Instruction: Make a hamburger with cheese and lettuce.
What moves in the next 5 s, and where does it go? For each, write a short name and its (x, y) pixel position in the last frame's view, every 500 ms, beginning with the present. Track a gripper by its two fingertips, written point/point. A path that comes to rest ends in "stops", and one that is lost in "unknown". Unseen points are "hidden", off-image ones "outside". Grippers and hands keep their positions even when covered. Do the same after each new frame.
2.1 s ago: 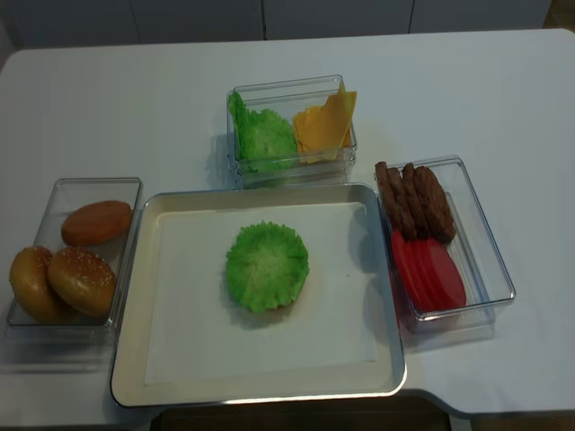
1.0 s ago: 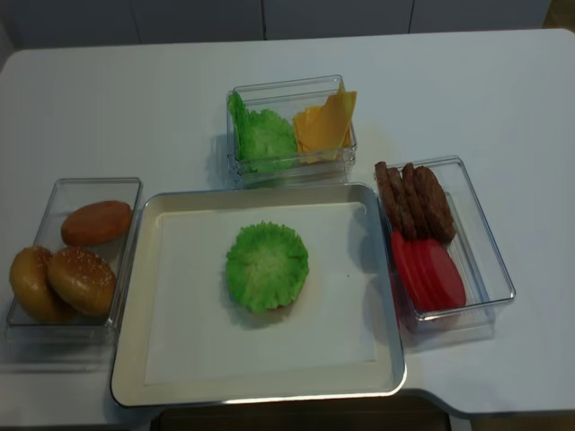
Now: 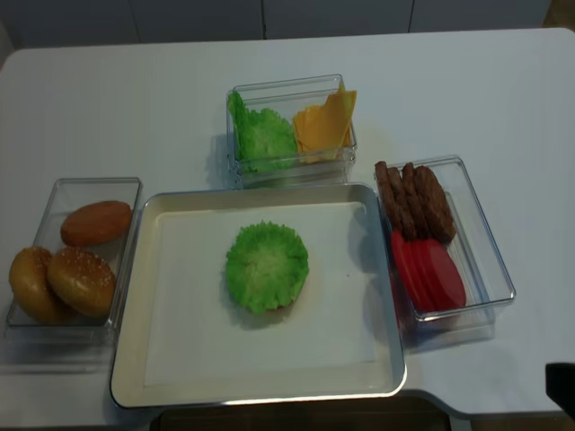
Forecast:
black robot gripper: outside outside (481, 260)/(521, 262) (438, 261)/(481, 259) (383, 261)/(427, 254) (372, 272)/(416, 263) (370, 277)/(413, 269) (371, 277)/(413, 269) (372, 276)/(413, 268) (374, 274)/(411, 267) (378, 273)/(410, 267)

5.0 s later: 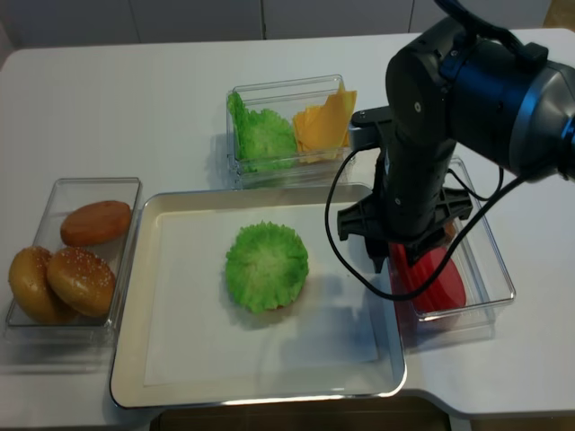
red tomato slice: (405, 269) (404, 270) (402, 271) (397, 261) (391, 250) (381, 229) (374, 215) (354, 200) (329, 210) (303, 221) (298, 224)
black robot gripper: (377, 273)/(411, 267) (382, 273)/(407, 268) (387, 272)/(403, 268) (384, 249)/(398, 245) (379, 232)/(393, 228) (379, 220)/(390, 215) (372, 209)/(383, 204) (352, 193)/(363, 189) (325, 202)/(335, 199) (297, 211)/(307, 208) (292, 214)/(302, 211)

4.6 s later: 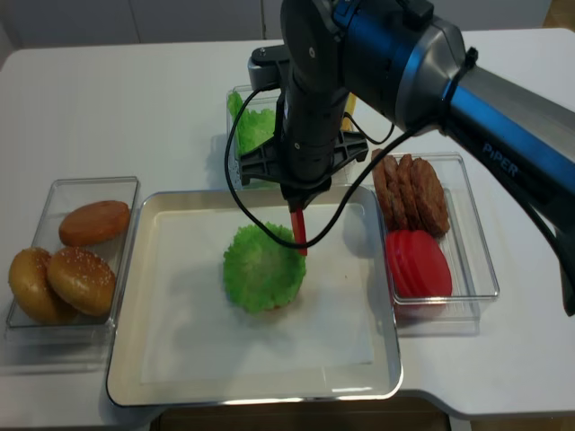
red tomato slice: (298, 223) (298, 224) (298, 225) (298, 226) (299, 226) (299, 228) (297, 232) (296, 233) (295, 235) (292, 237) (293, 231)
black robot gripper: (292, 213)/(302, 210) (292, 214)/(302, 212) (291, 216)/(301, 213) (291, 217)/(301, 214) (292, 217)/(302, 214) (292, 219)/(302, 216) (289, 222)/(300, 219) (288, 223)/(299, 219) (287, 224)/(298, 220) (284, 226)/(296, 222) (287, 221)/(298, 218)

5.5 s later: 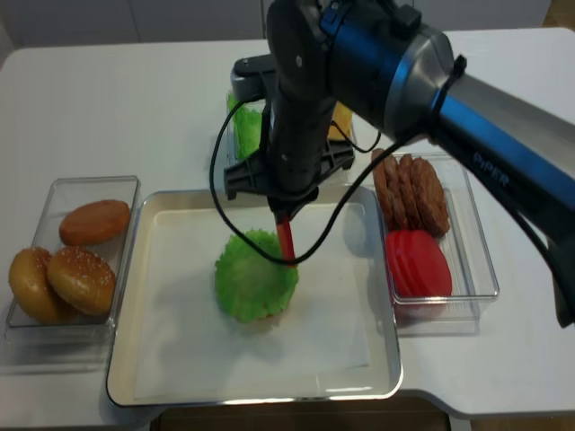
red tomato slice: (285, 235) (286, 234) (285, 236) (284, 238) (284, 239) (285, 241) (286, 243) (285, 244) (284, 245) stops
black robot gripper: (279, 224)/(289, 221) (280, 223)/(291, 219) (279, 226)/(290, 223) (278, 229)/(289, 224) (278, 230)/(289, 226) (278, 231)/(289, 228) (277, 233)/(289, 229) (275, 235)/(288, 231) (273, 236)/(287, 233) (270, 239)/(286, 234) (267, 241)/(285, 236)

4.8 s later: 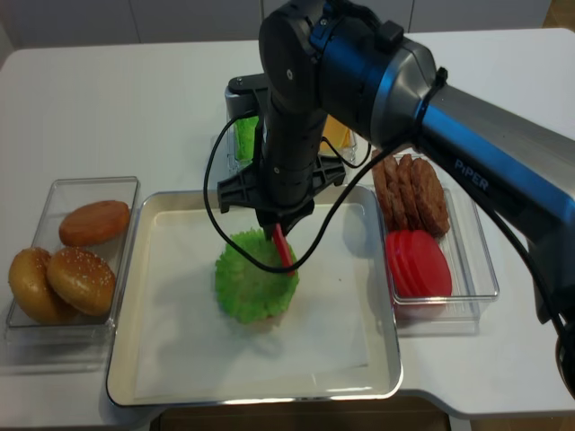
red tomato slice: (281, 246) (279, 246) (266, 249) (256, 261) stops
black robot gripper: (268, 240)/(285, 235) (266, 242)/(285, 236) (256, 245)/(290, 236) (251, 249)/(287, 240) (262, 218)/(298, 207) (333, 249)/(372, 232) (404, 279)/(445, 258) outside outside outside outside

